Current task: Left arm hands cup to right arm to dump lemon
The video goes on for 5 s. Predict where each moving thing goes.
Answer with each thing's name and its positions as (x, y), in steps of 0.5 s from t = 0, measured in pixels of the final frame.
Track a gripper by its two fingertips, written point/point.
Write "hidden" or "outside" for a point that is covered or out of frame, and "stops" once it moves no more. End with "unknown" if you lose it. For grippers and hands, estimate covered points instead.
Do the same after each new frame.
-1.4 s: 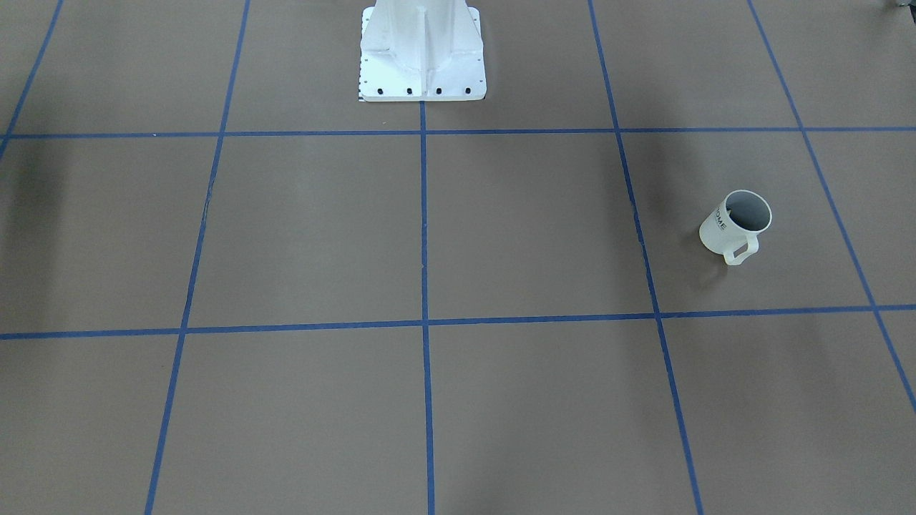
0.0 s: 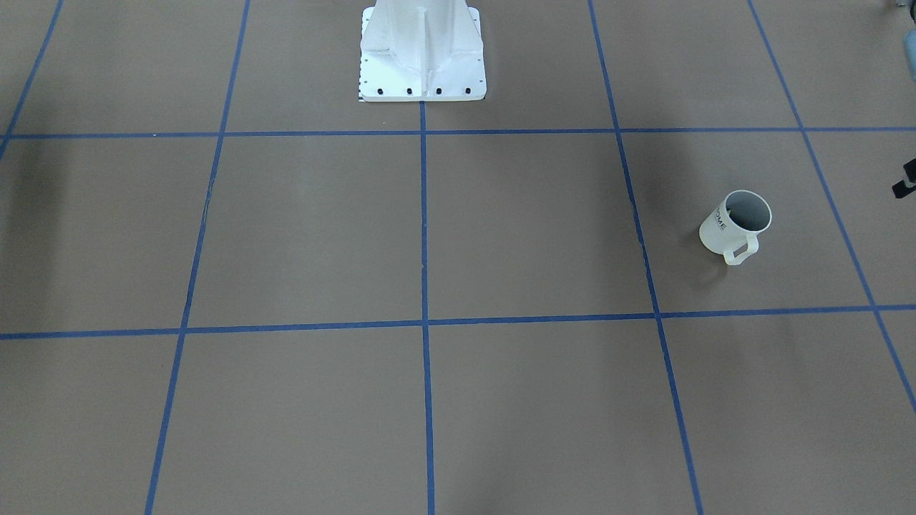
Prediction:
white mug: (734, 226) (734, 226) (734, 226) (734, 226) (734, 226) (734, 226) (718, 222) (698, 217) (614, 214) (507, 220) (414, 231)
yellow-green lemon slice: hidden hidden hidden hidden hidden hidden hidden hidden (574, 213) (509, 222) (414, 234)
robot's left gripper: (915, 189)/(867, 186) (839, 193)/(793, 190) (800, 191)/(753, 182) (818, 208)/(768, 194) (780, 225)/(734, 210) (758, 222)/(716, 209) (737, 224)/(724, 220) (735, 216)/(733, 216) (636, 201)/(634, 201) (503, 208)/(500, 208) (434, 210)/(431, 211)
robot's right gripper: outside outside outside outside outside outside outside outside outside (38, 284)/outside (197, 270)/(134, 303)

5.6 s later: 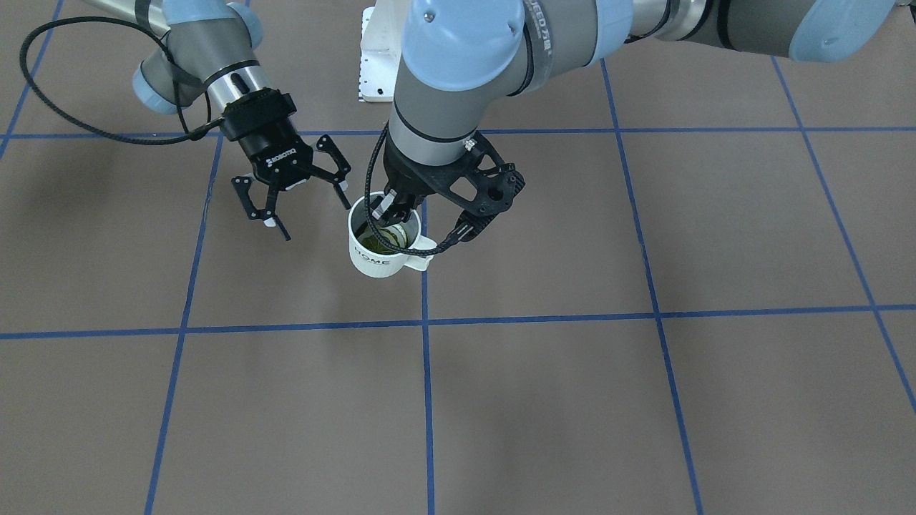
white mug: (385, 236) (384, 235) (379, 229) (374, 222) (369, 215) (364, 208) (358, 202) (355, 202) (320, 210) (277, 220) (194, 228)
yellow-green lemon slice: (382, 240) (381, 239) (377, 233) (372, 225) (368, 218) (363, 211) (358, 205) (355, 203) (320, 212) (277, 224) hidden
robot's left gripper: (405, 209)/(403, 211) (403, 208)/(402, 209) (398, 203)/(397, 204) (393, 197)/(391, 199) (389, 191)/(387, 192) (383, 183)/(381, 184) (380, 179)/(378, 181) (378, 178)/(376, 179) (388, 149)/(357, 169) (442, 140)/(391, 170) (473, 160)/(425, 190)
robot's right gripper: (347, 212)/(292, 241) (376, 196)/(324, 225) (384, 200)/(328, 228) (392, 200)/(335, 227) (388, 204)/(330, 230) (387, 205)/(329, 231) (386, 207)/(328, 232) (384, 209)/(331, 233) (384, 211)/(331, 234) (353, 223)/(298, 244) (206, 250)/(144, 267)

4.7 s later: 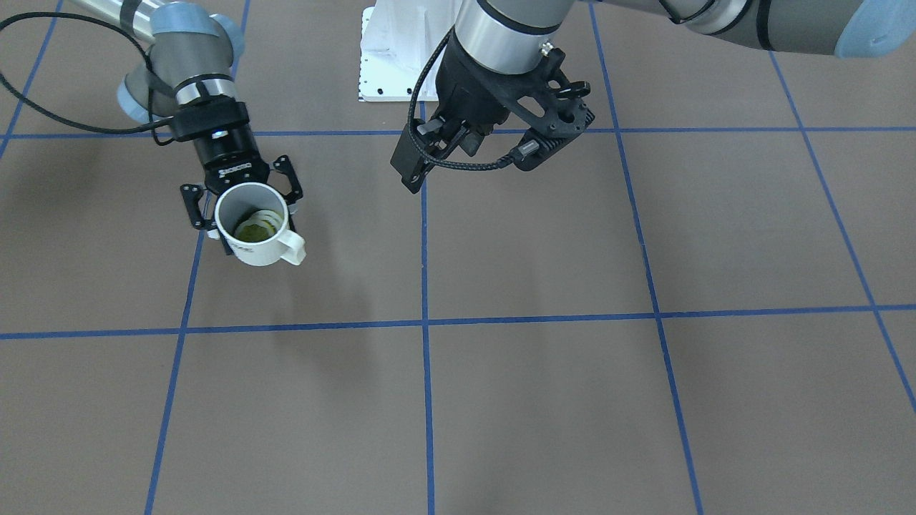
white mug: (256, 225) (137, 230) (18, 236) hidden hidden hidden hidden hidden hidden hidden hidden
robot's left gripper: (463, 150)/(414, 180) (476, 165)/(429, 196) (482, 173)/(435, 205) (486, 181)/(441, 213) (482, 181)/(437, 212) (480, 181)/(434, 211) (477, 180)/(430, 210) (482, 186)/(433, 215) (487, 192)/(435, 218) (498, 195)/(443, 220) (495, 192)/(439, 216)
robot's right gripper: (293, 237)/(236, 256) (141, 253)/(78, 266) (49, 246)/outside outside outside outside outside outside outside outside outside

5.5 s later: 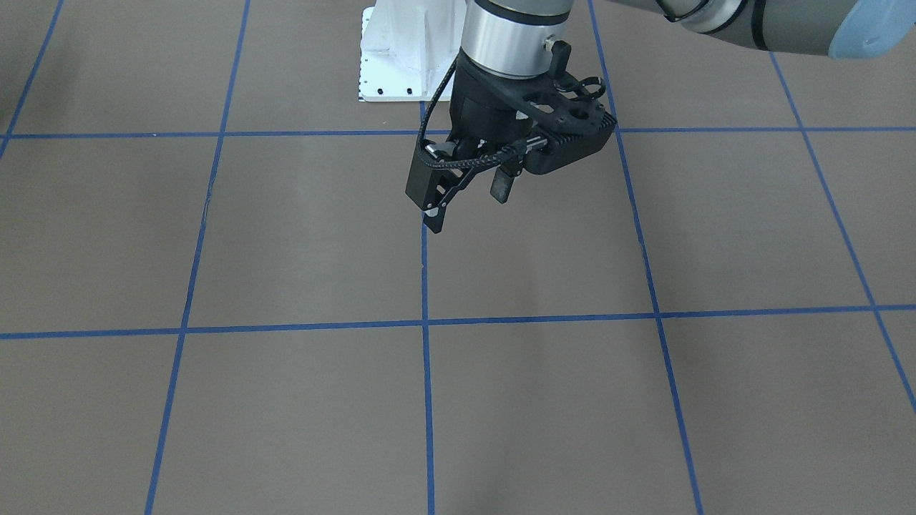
white mug: hidden hidden hidden hidden (175, 329) (283, 279) (370, 238) (382, 229) (386, 225) stops
robot's left gripper: (496, 194)/(439, 219) (496, 198)/(441, 223) (499, 202)/(444, 228) (496, 209)/(443, 236) (489, 215)/(435, 241) (471, 208)/(415, 233) (460, 193)/(405, 222) (447, 175)/(395, 201) (438, 170)/(390, 194) (432, 171)/(389, 192) (422, 178)/(400, 190)
robot's right gripper: outside outside outside (21, 364)/(5, 367) (221, 344)/(168, 349) (343, 295)/(283, 298) (402, 256)/(343, 258) (410, 246)/(352, 248) (415, 242)/(357, 245) stops

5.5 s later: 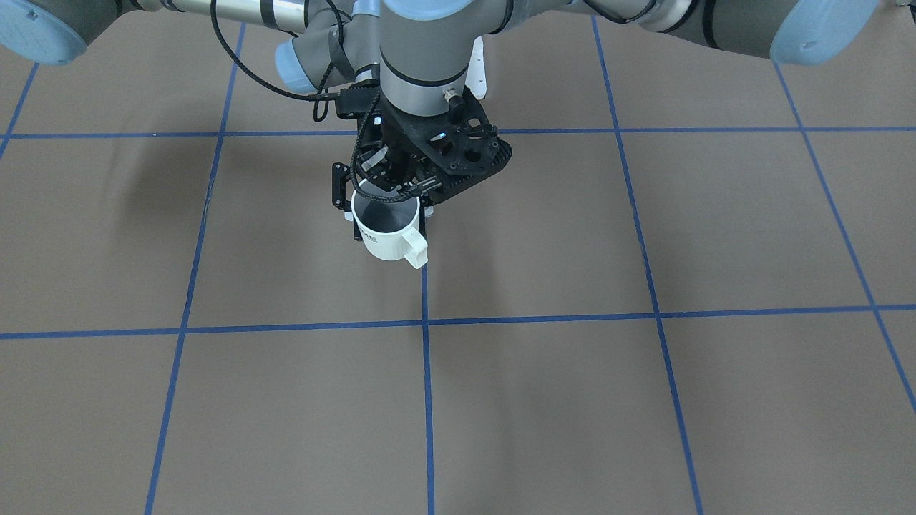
white mug: (388, 222) (388, 218) (401, 214) (416, 211) (431, 208) (558, 212) (663, 230) (736, 233) (759, 214) stops
robot's left gripper: (420, 180)/(403, 188) (414, 181)/(412, 182) (412, 178)/(410, 179) (410, 166)/(408, 167) (459, 170)/(457, 171) (586, 184)/(584, 185) (689, 211)/(687, 211) (757, 218)/(755, 217) (771, 199)/(769, 199) (770, 198)/(768, 198) (775, 202)/(760, 199)
robot's right gripper: (418, 239)/(360, 243) (418, 238)/(359, 242) (419, 237)/(355, 241) (408, 242)/(347, 244) (386, 258)/(326, 262) (320, 297)/(255, 308) (218, 326)/(146, 343) (67, 307)/outside (10, 288)/outside (11, 276)/outside (16, 273)/outside

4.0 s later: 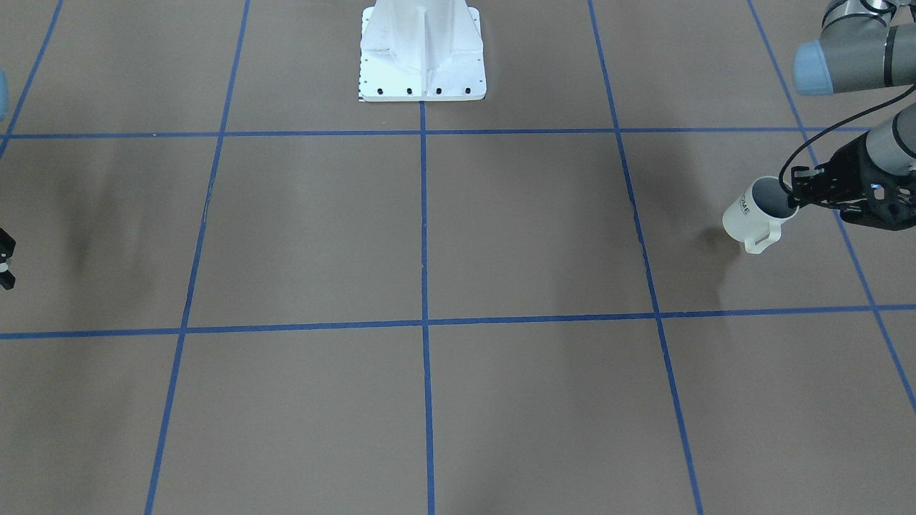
robot's left gripper: (771, 199)/(769, 199) (770, 198)/(768, 198) (775, 202)/(760, 199) (805, 209)/(757, 200) (870, 216)/(819, 211) outside/(886, 214) outside/(910, 214) outside/(909, 212) stops
robot's right gripper: (10, 287)/outside (11, 276)/outside (17, 273)/outside (19, 261)/outside outside outside outside outside outside outside outside

